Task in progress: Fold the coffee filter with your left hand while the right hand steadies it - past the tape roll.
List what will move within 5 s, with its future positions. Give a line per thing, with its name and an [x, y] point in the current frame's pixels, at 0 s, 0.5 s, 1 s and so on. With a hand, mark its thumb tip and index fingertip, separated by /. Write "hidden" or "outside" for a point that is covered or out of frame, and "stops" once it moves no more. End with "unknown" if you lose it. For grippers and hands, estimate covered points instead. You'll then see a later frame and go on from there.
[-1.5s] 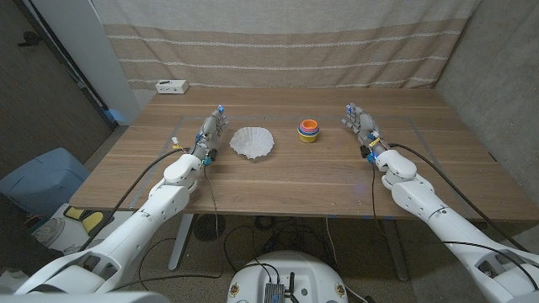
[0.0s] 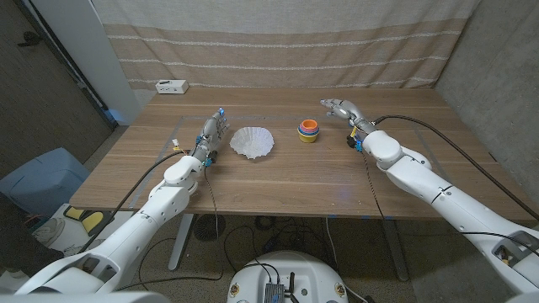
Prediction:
right robot hand: [328, 114]/[321, 103] [318, 113]/[312, 104] [309, 112]/[303, 105] [300, 113]/[295, 107] [291, 117]/[287, 110] [283, 123]/[280, 116] [279, 129]/[275, 121] [275, 134]/[269, 129] [267, 141]/[263, 136] [262, 146]/[259, 142] [266, 152]/[264, 147]

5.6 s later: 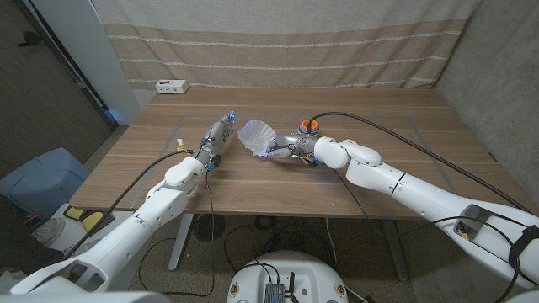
white coffee filter: [257, 138] [259, 138] [262, 140] [265, 144] [267, 145] [268, 144] [268, 144] [268, 143] [268, 143] [270, 145] [273, 145]
left robot hand: [230, 120]/[232, 112] [243, 118]/[247, 110] [253, 117]/[258, 108] [259, 119]/[266, 111] [262, 123]/[270, 115] [258, 113]/[265, 104] [247, 110]/[251, 101] [242, 117]/[245, 109] [252, 120]/[257, 112] [258, 120]/[264, 113] [263, 121]/[271, 114]

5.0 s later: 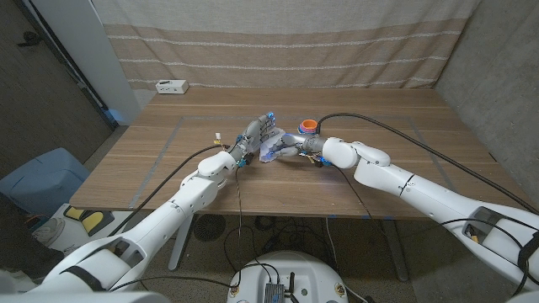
left robot hand: [263, 121]/[271, 114] [264, 123]/[272, 116] [266, 124]/[274, 117] [267, 124]/[275, 117] [266, 125]/[275, 120] [265, 126]/[274, 120] [266, 123]/[275, 117] [267, 120]/[277, 113] [267, 113]/[278, 108] stops
right robot hand: [275, 153]/[270, 151] [279, 144]/[270, 141] [290, 129]/[283, 126] [294, 124]/[287, 121] [287, 133]/[281, 131] [279, 142]/[273, 140] [278, 146]/[273, 144] [277, 151]/[273, 149] stops

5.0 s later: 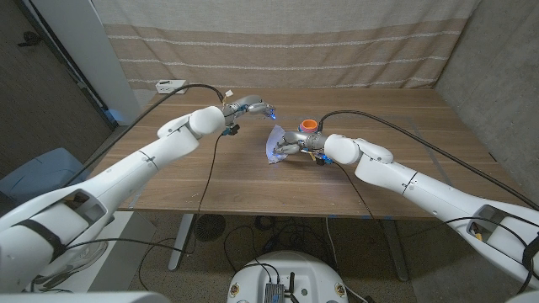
left robot hand: [269, 110]/[274, 117] [272, 113]/[274, 125] [275, 119]/[276, 130] [277, 126]/[277, 137] [279, 128]/[277, 139] [280, 123]/[278, 134] [281, 116]/[277, 129] [281, 118]/[276, 129] [282, 125]/[276, 134] [283, 127]/[277, 136] [288, 120]/[282, 130]

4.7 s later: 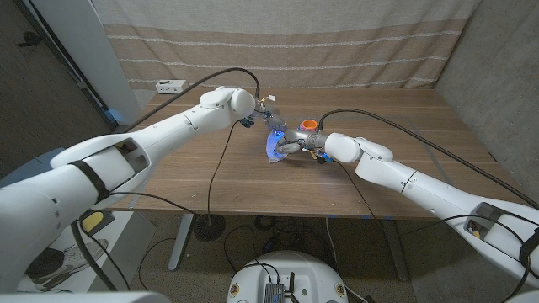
left robot hand: [284, 126]/[277, 135] [291, 116]/[286, 127] [289, 119]/[283, 129] [288, 122]/[281, 130] [283, 127]/[277, 135] [277, 135]/[273, 145] [275, 141]/[270, 151] [274, 144]/[269, 154] [277, 142]/[273, 153] [280, 139]/[277, 151] [281, 123]/[281, 134]

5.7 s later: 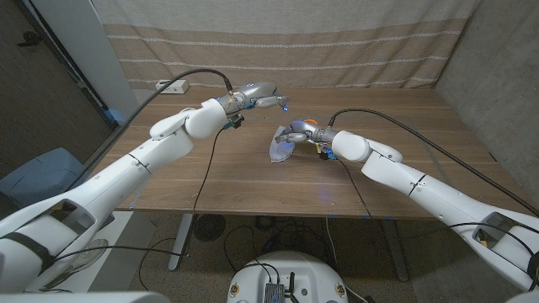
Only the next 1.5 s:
left robot hand: [282, 100]/[286, 109] [275, 90]/[284, 96] [267, 87]/[276, 86] [261, 87]/[269, 82]
right robot hand: [281, 139]/[276, 140] [292, 123]/[284, 121] [303, 112]/[296, 107] [313, 105]/[306, 98]

